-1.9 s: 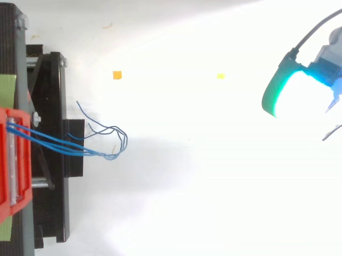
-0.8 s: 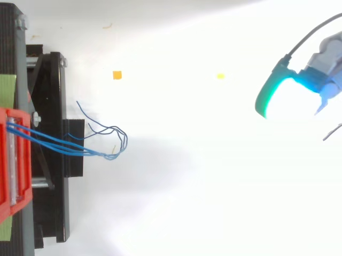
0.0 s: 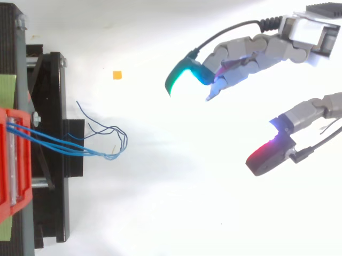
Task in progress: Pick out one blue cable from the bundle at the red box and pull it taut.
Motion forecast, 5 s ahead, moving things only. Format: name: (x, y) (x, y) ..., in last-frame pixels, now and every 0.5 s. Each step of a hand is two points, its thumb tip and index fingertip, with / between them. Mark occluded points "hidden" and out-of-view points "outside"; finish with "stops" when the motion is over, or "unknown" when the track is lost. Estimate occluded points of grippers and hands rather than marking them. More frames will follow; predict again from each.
robot hand with glowing fingertips: (245, 166)/(175, 105) (227, 155)/(164, 81) (222, 165)/(156, 88) (194, 174)/(133, 107) (186, 176)/(125, 112) (153, 173)/(107, 130) (136, 180)/(90, 146) (123, 186)/(76, 161) (122, 190)/(72, 169) (122, 192)/(75, 172) (119, 189)/(79, 175)

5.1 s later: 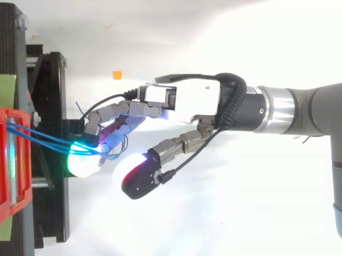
thin blue cable: (85, 148) (87, 148) (90, 149) (90, 149) (90, 142) (88, 136) (86, 129) (85, 124) (84, 121) (84, 119) (84, 118)
thin blue cable: (83, 152) (85, 153) (88, 154) (89, 153) (88, 147) (87, 142) (84, 134) (83, 129) (83, 127) stops
thin blue cable: (81, 154) (83, 155) (86, 156) (86, 156) (86, 150) (85, 145) (82, 138) (81, 134) (81, 132) (80, 131) (80, 129)
robot hand with glowing fingertips: (119, 189)/(80, 176) (114, 187)/(85, 181) (114, 190)/(94, 187) (118, 183)/(94, 187) (114, 173)/(92, 177) (112, 167)/(90, 170) (113, 157)/(93, 160) (112, 150)/(93, 152) (111, 144)/(95, 148) (111, 140)/(95, 147) (108, 137)/(93, 147)

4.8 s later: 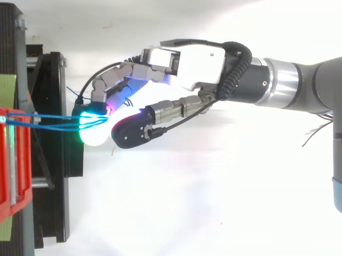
thin blue cable: (84, 118) (83, 117) (83, 118) (84, 118) (84, 117) (82, 121) (80, 129) (82, 131) (84, 135) stops
thin blue cable: (82, 125) (82, 125) (82, 125) (82, 125) (82, 124) (81, 129) (79, 136) (81, 139) (83, 143) stops
thin blue cable: (80, 130) (80, 127) (80, 127) (80, 127) (80, 126) (79, 132) (77, 142) (79, 145) (81, 148) stops
robot hand with glowing fingertips: (109, 137)/(95, 146) (106, 138)/(91, 148) (109, 134)/(91, 149) (106, 136)/(91, 148) (101, 140)/(87, 150) (96, 148)/(81, 152) (93, 154)/(76, 151) (97, 161)/(80, 159) (106, 174)/(87, 170) (111, 167)/(86, 159) (114, 168)/(87, 157)

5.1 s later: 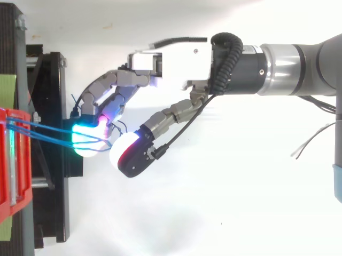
thin blue cable: (84, 135) (84, 135) (84, 135) (84, 137) (84, 137) (85, 138) (85, 146) (84, 153) (84, 154) (86, 154) (91, 151)
thin blue cable: (83, 142) (83, 143) (82, 143) (83, 146) (83, 147) (84, 146) (84, 152) (83, 159) (83, 161) (85, 161) (89, 160)
thin blue cable: (82, 149) (81, 149) (81, 149) (82, 151) (82, 153) (82, 154) (82, 163) (81, 171) (81, 173) (82, 175) (86, 178)
robot hand with glowing fingertips: (115, 169)/(88, 157) (112, 160)/(89, 151) (110, 157)/(90, 151) (110, 169)/(92, 163) (106, 167)/(92, 166) (104, 168)/(91, 168) (98, 177)/(87, 178) (94, 186)/(83, 188) (92, 186)/(84, 191) (95, 189)/(87, 192) (101, 194)/(88, 192)

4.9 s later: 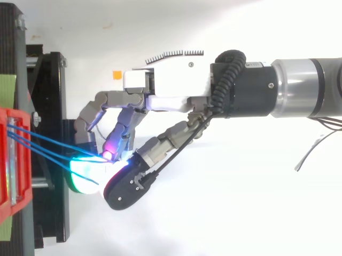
thin blue cable: (90, 154) (95, 143) (98, 134) (96, 131) (95, 130) (97, 129) (95, 122) (93, 119) (93, 120) (93, 121) (101, 122)
thin blue cable: (88, 161) (93, 153) (95, 148) (92, 146) (92, 146) (95, 144) (94, 137) (92, 133) (92, 134) (92, 136) (97, 143)
thin blue cable: (84, 178) (90, 179) (93, 177) (90, 175) (90, 177) (93, 175) (91, 165) (87, 155) (87, 156) (88, 158) (89, 166)
robot hand with glowing fingertips: (103, 198)/(88, 193) (95, 179)/(89, 189) (89, 165)/(90, 186) (88, 160)/(88, 183) (88, 157)/(86, 183) (91, 155)/(90, 180) (89, 140)/(94, 166) (89, 137)/(91, 155) (90, 139)/(92, 154) (90, 140)/(92, 154) (98, 151)/(92, 152)

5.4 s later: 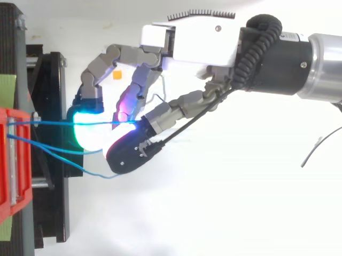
thin blue cable: (110, 123) (122, 134) (118, 129) (114, 131) (96, 132) (90, 131) (89, 136) (90, 140) (91, 139) (94, 142) (94, 146)
thin blue cable: (103, 150) (110, 159) (107, 155) (104, 158) (92, 166) (90, 163) (90, 164) (90, 166) (90, 167) stops
thin blue cable: (91, 173) (93, 178) (92, 175) (89, 173) (78, 172) (78, 169) stops
robot hand with glowing fingertips: (106, 162)/(92, 151) (118, 177)/(100, 153) (111, 172)/(99, 154) (113, 171)/(99, 154) (112, 165)/(92, 155) (90, 134)/(87, 154) (90, 139)/(88, 153) (96, 155)/(90, 152) (97, 158)/(90, 153) (99, 164)/(91, 157) (97, 167)/(88, 162)

